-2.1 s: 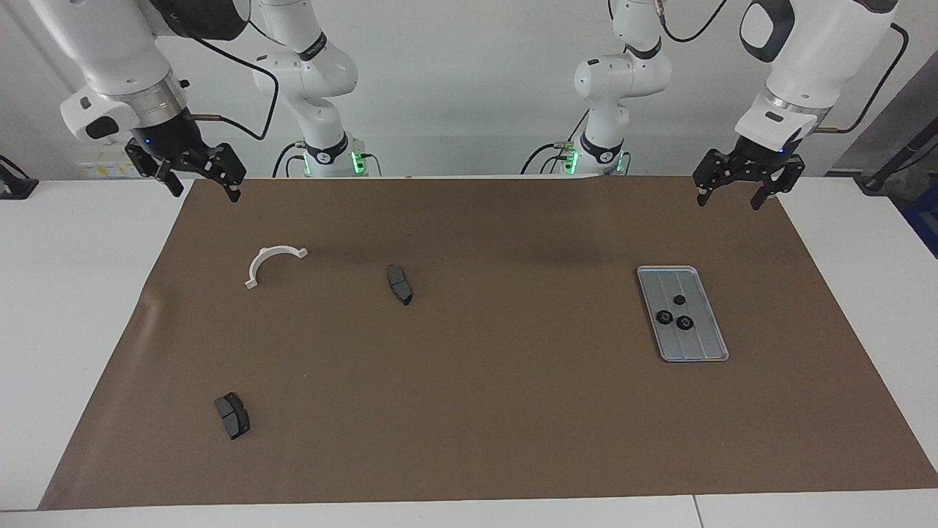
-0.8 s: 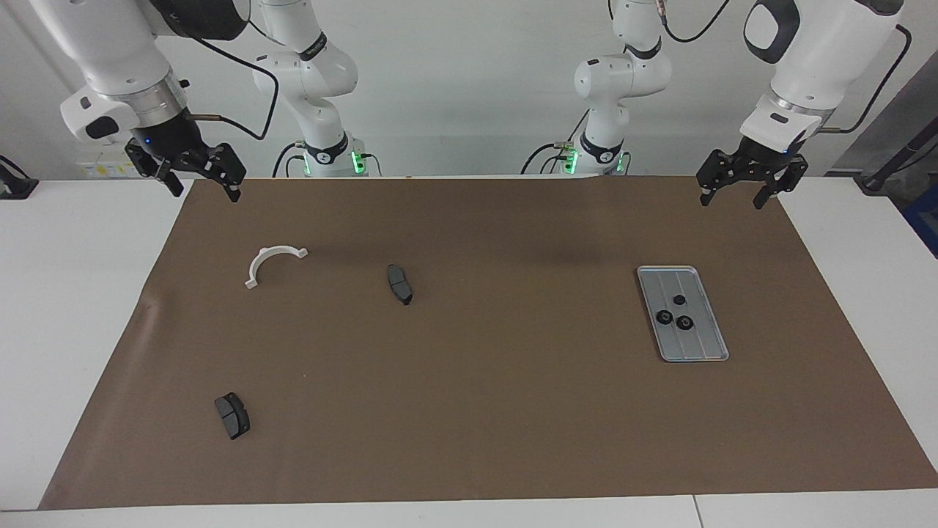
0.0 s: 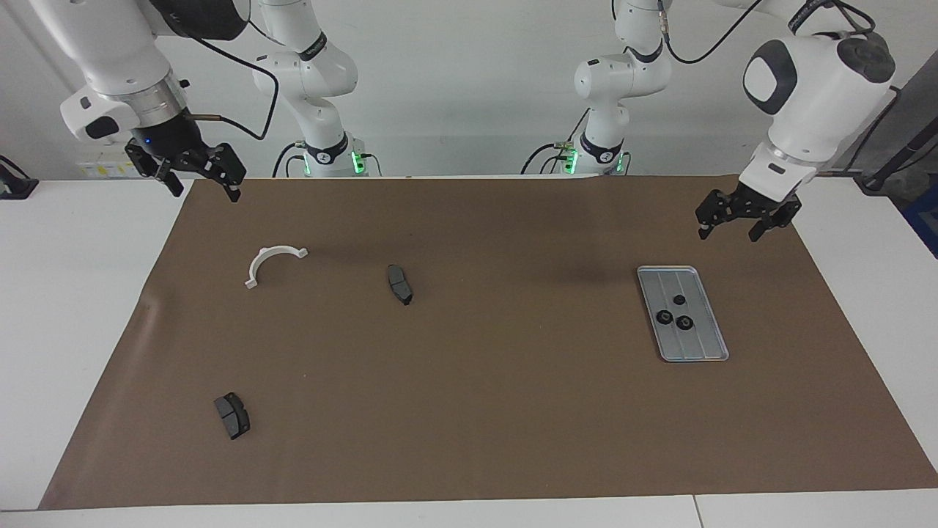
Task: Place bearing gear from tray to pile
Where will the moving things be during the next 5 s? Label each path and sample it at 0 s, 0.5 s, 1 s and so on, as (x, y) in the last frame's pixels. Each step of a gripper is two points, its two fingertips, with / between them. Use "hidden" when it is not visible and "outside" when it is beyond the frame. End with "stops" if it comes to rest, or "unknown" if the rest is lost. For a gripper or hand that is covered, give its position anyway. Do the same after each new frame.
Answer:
black bearing gear: (684, 323) (684, 323) (684, 323) (684, 323) (684, 323) (686, 323) (686, 323) (686, 323) (672, 327) (594, 320) (498, 298)
robot's left gripper: (701, 274)/(746, 275) (687, 312)/(729, 313) (679, 328)/(717, 328) (673, 326)/(702, 325) (676, 326)/(701, 326) (686, 328)/(708, 326) (686, 329)/(703, 327) (687, 329)/(701, 328) (675, 335)/(689, 332) (562, 325)/(575, 321) (492, 301)/(506, 297)

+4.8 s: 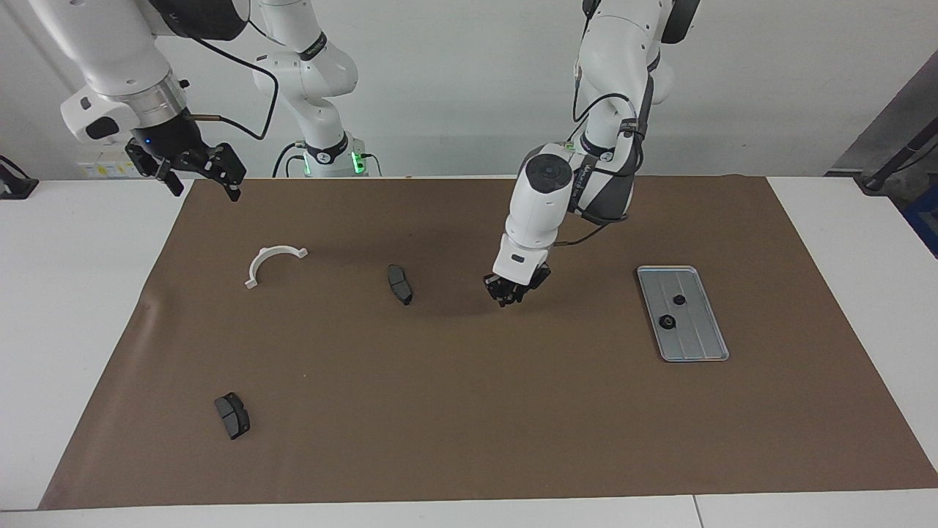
black bearing gear: (504, 299) (490, 298) (495, 308) (495, 308) (495, 308) (495, 308) (495, 308) (495, 308) (495, 308) (494, 309) (417, 324)
black bearing gear: (667, 321) (667, 321) (667, 321) (667, 321) (667, 321) (667, 321) (667, 321) (667, 321) (667, 321) (671, 326) (604, 318)
robot's left gripper: (504, 306)/(518, 302) (483, 301)/(502, 296) (496, 312)/(522, 304) (622, 340)/(649, 334) (664, 330)/(691, 328) (660, 324)/(686, 322) (664, 322)/(687, 320) (661, 324)/(681, 322) (664, 324)/(677, 322) (670, 329)/(684, 327) (591, 325)/(605, 321)
robot's right gripper: (181, 192)/(234, 197) (179, 194)/(233, 199) (211, 223)/(263, 223) (333, 274)/(380, 271) (439, 298)/(482, 295) (477, 318)/(517, 315) (479, 316)/(515, 313) (481, 310)/(511, 308) (487, 309)/(507, 307) (489, 310)/(504, 309) (405, 318)/(422, 318)

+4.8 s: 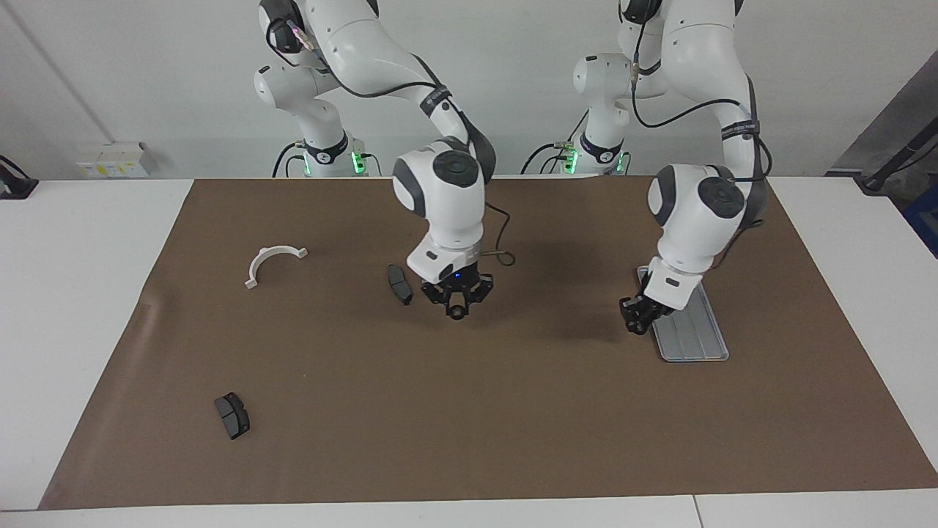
black bearing gear: (457, 312) (338, 347) (283, 368) (284, 364) (289, 353) stops
black bearing gear: (638, 327) (538, 299) (489, 290) (485, 300) stops
robot's left gripper: (633, 330)/(647, 327) (513, 302)/(527, 299) (477, 295)/(492, 294) (470, 297)/(505, 293) (580, 309)/(619, 301) (657, 303)/(696, 300) (671, 302)/(706, 300) (669, 302)/(696, 301) (676, 303)/(699, 301) (677, 308)/(697, 306) (680, 309)/(693, 307)
robot's right gripper: (450, 313)/(466, 312) (321, 343)/(338, 342) (274, 371)/(290, 371) (278, 362)/(294, 361) (283, 345)/(298, 345) (266, 341)/(308, 338) (351, 323)/(397, 320) (456, 300)/(497, 296) (470, 305)/(508, 301) stops

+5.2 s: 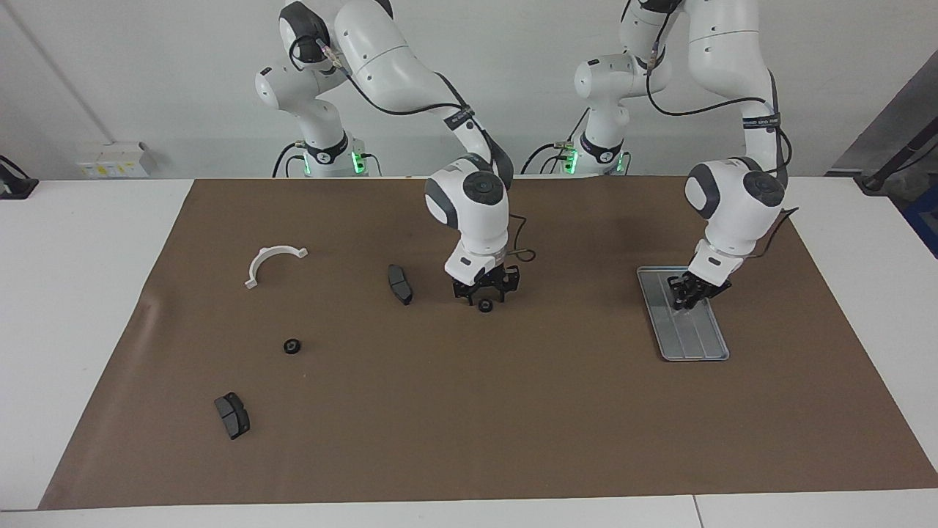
black bearing gear: (485, 305) (487, 305) (480, 305) (387, 304) (326, 307) (322, 315) (329, 318) (333, 323) stops
small black bearing gear: (680, 302) (680, 304) (682, 309) (602, 307) (521, 298) (481, 305) (476, 314) stops
robot's left gripper: (682, 308)/(691, 308) (682, 309)/(691, 308) (684, 314)/(693, 313) (626, 321)/(635, 320) (513, 299)/(522, 297) (472, 303)/(486, 301) (501, 313)/(540, 304) (682, 285)/(723, 274) (714, 238)/(758, 229) (708, 230)/(751, 222) (703, 211)/(747, 203)
robot's right gripper: (473, 304)/(501, 301) (481, 303)/(495, 302) (477, 302)/(489, 301) (381, 294)/(394, 293) (316, 303)/(329, 302) (317, 308)/(330, 306) (322, 314)/(334, 313) (323, 315)/(343, 313) (349, 312)/(391, 309) (421, 299)/(463, 296) (465, 309)/(504, 306)

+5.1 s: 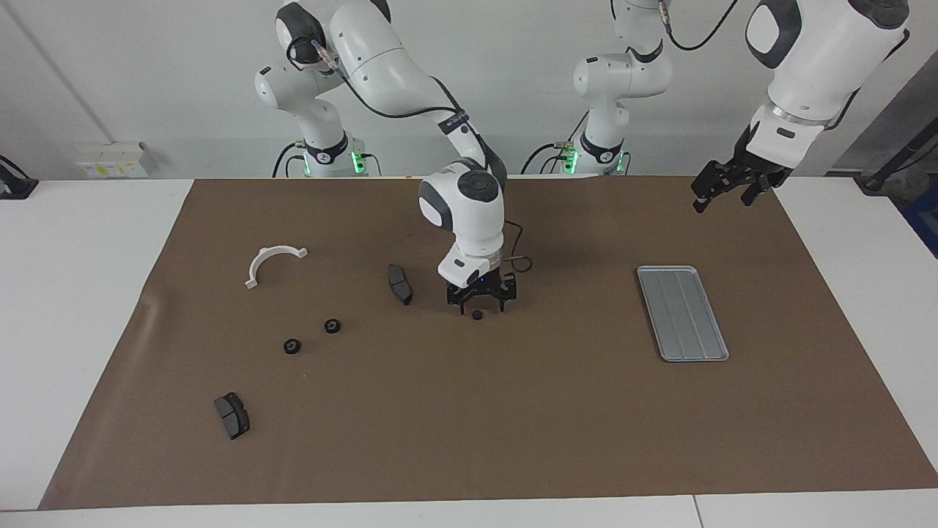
small black bearing gear: (476, 314) (476, 314) (476, 314) (476, 314) (476, 315) (462, 323) (394, 349) (316, 377) stops
robot's right gripper: (464, 312)/(502, 309) (471, 315)/(492, 313) (471, 316)/(489, 315) (471, 317)/(489, 315) (475, 317)/(485, 316) (467, 323)/(477, 323) (377, 351)/(389, 351) (310, 378)/(321, 378) (310, 379)/(329, 380) (285, 359)/(332, 361) (250, 306)/(301, 309)

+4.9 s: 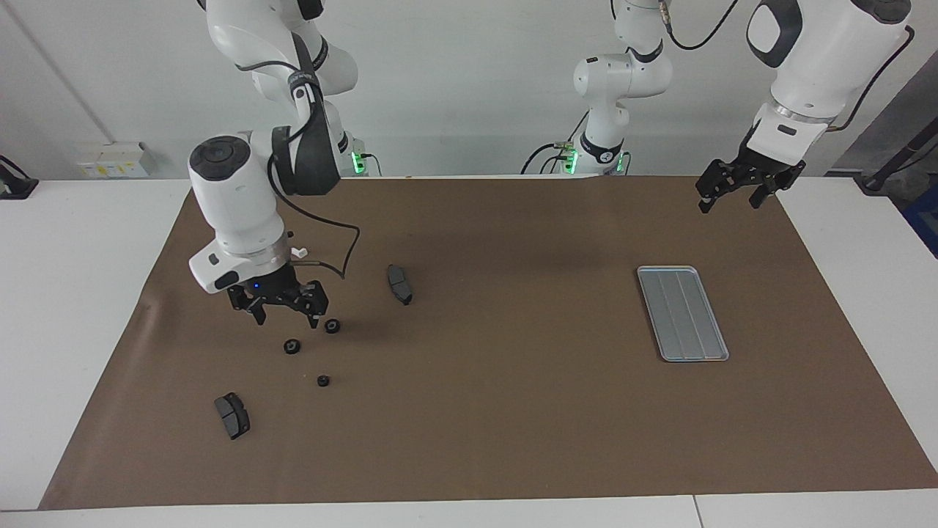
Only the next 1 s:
robot's right gripper: (258, 314)/(308, 317) (210, 262)/(262, 264) (193, 212)/(247, 216)

